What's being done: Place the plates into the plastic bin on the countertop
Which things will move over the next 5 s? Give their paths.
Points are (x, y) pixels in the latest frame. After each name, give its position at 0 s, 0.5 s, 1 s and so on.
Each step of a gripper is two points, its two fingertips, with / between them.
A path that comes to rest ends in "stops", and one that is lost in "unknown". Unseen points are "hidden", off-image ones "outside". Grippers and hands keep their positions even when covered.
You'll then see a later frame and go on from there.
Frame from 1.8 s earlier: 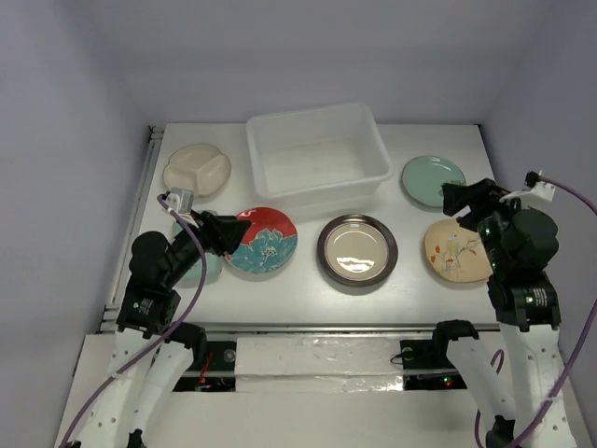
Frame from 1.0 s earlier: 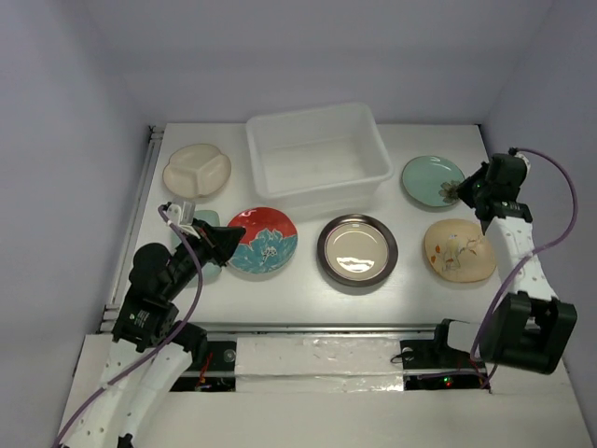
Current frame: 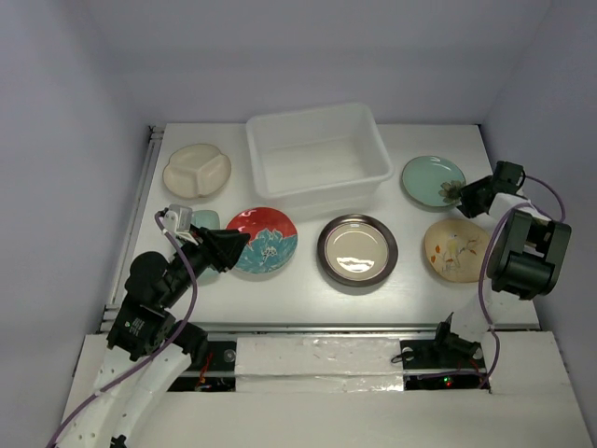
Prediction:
round green flower plate: (434, 181) (434, 181) (434, 181) (434, 181) (435, 177) (437, 178) (436, 177) (438, 162) (390, 136) (340, 129) (315, 155)
robot's right gripper: (454, 193)/(458, 205) (447, 197)/(449, 207) (439, 198)/(440, 209) (440, 196)/(440, 209) (442, 202)/(442, 203) (446, 199)/(446, 199) (446, 198)/(446, 198) (450, 184)/(450, 184) (443, 158)/(444, 158) (355, 140)/(356, 141) (338, 163)/(338, 163)

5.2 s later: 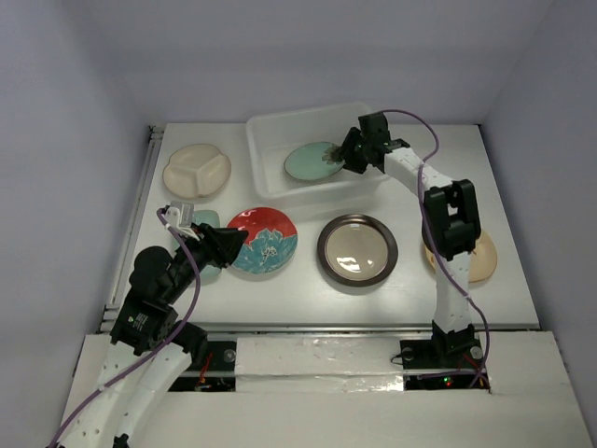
red and teal floral plate: (260, 240) (260, 240) (260, 240) (260, 240) (262, 241) (273, 244) (305, 225) (332, 142) (318, 153) (315, 157) (318, 162)
robot's left gripper: (239, 227)/(246, 229) (240, 227)/(246, 229) (241, 227)/(242, 227) (240, 227)/(243, 228) (240, 227)/(244, 228) (240, 227)/(243, 228) (236, 225)/(240, 226) (235, 225)/(239, 225) (235, 225)/(240, 226) (238, 225)/(243, 226) (254, 224)/(260, 225)
robot's right gripper: (333, 158)/(344, 165) (354, 127)/(354, 127) (289, 241)/(299, 243) (285, 250)/(296, 255) (284, 249)/(291, 253) (302, 257)/(303, 257) (337, 232)/(338, 232) (358, 143)/(359, 143) (340, 159)/(341, 160) (334, 155)/(341, 162) (343, 128)/(363, 142)

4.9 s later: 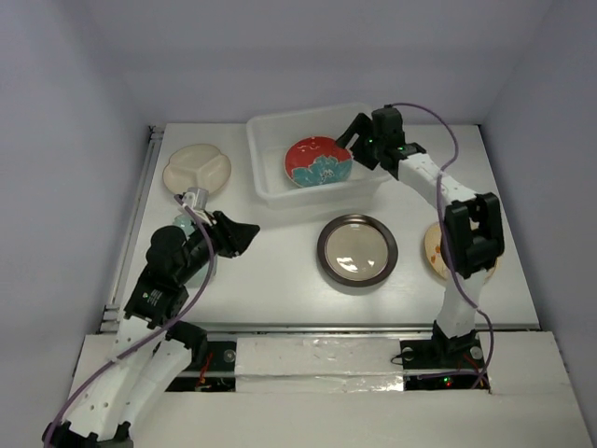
cream plate with dark metallic rim: (357, 250) (357, 250) (357, 250) (363, 251) (358, 251) (343, 196) (324, 150) (318, 153) (316, 160) stops
robot's left gripper: (251, 224)/(257, 225) (300, 249)/(308, 250) (306, 260)/(321, 261) (335, 248)/(335, 248) (324, 244)/(324, 244) (313, 193)/(313, 193) (292, 130)/(292, 130) (292, 151)/(293, 151) (278, 157)/(292, 150) (271, 126)/(280, 123) (225, 159)/(225, 159)
robot's right gripper: (337, 140)/(355, 155) (388, 143)/(388, 143) (385, 190)/(394, 193) (382, 200)/(390, 202) (396, 202)/(404, 203) (415, 202)/(423, 202) (410, 211)/(416, 212) (405, 219)/(412, 220) (410, 219)/(416, 221) (386, 218)/(386, 218) (268, 237)/(269, 236)

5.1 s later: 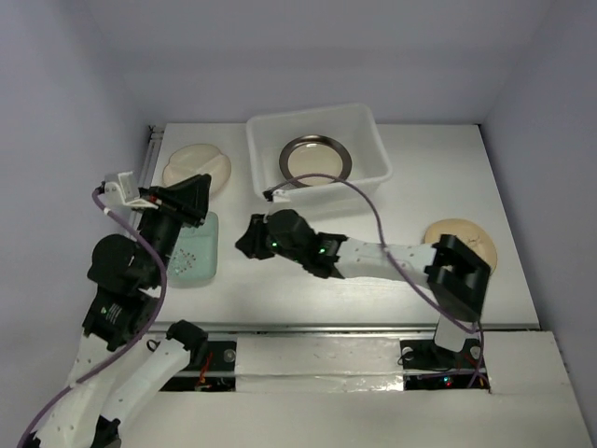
rectangular mint green plate: (194, 248) (194, 248) (204, 249) (226, 249) (292, 165) (312, 153) (312, 160) stops
robot's left gripper: (207, 172)/(210, 172) (200, 201)/(209, 200) (199, 208)/(209, 208) (177, 211)/(188, 210) (178, 211)/(190, 210) (196, 210)/(208, 209) (212, 209)/(224, 209) (244, 209)/(247, 210) (340, 255)/(340, 255) (403, 253)/(416, 257) (431, 251)/(440, 253)
robot's right gripper: (238, 240)/(246, 239) (210, 256)/(225, 254) (210, 256)/(210, 256) (249, 258)/(250, 258) (309, 176)/(309, 177) (329, 162)/(330, 162) (322, 162)/(335, 167) (349, 140)/(354, 142) (439, 162)/(439, 162) (440, 198)/(448, 199) (431, 209)/(439, 209)

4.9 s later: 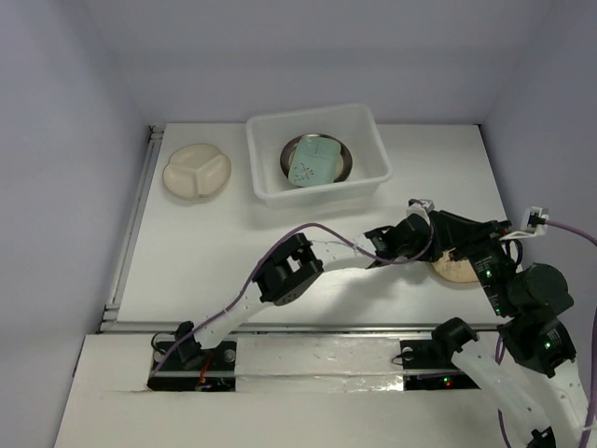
tan plate with bird pattern: (462, 251) (459, 263) (408, 223) (357, 182) (316, 149) stops
cream divided plate: (197, 171) (197, 171) (197, 171) (197, 171) (197, 171) (197, 171) (197, 171) (197, 170) (200, 169) (192, 175) (239, 136)
robot's left gripper: (427, 252)/(438, 254) (425, 253)/(425, 253) (373, 232)/(374, 232) (303, 144)/(304, 144) (289, 151)/(289, 151) (259, 148)/(278, 140) (182, 198)/(189, 186) (173, 198)/(181, 184) (178, 192)/(178, 191) (166, 194)/(166, 193) (207, 156)/(208, 155)
robot's right gripper: (431, 208)/(439, 208) (431, 211)/(439, 211) (434, 210)/(442, 211) (434, 211)/(442, 211) (428, 213)/(436, 214) (423, 215)/(431, 216) (414, 221)/(422, 220) (405, 224)/(413, 223) stops

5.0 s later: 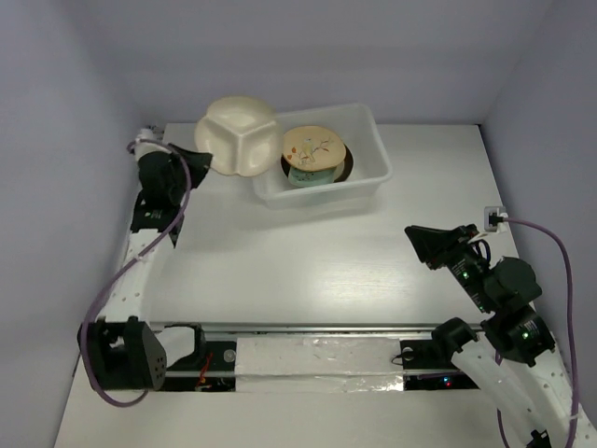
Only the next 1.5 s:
cream divided plate: (239, 136) (310, 148) (317, 147) (320, 147)
robot's left gripper: (208, 156)/(209, 154) (277, 153)/(278, 152) (282, 143)/(295, 133) (241, 131)/(266, 120)
robot's right gripper: (405, 225)/(410, 224) (408, 227)/(410, 227) (408, 228)/(414, 228) (409, 224)/(428, 226)

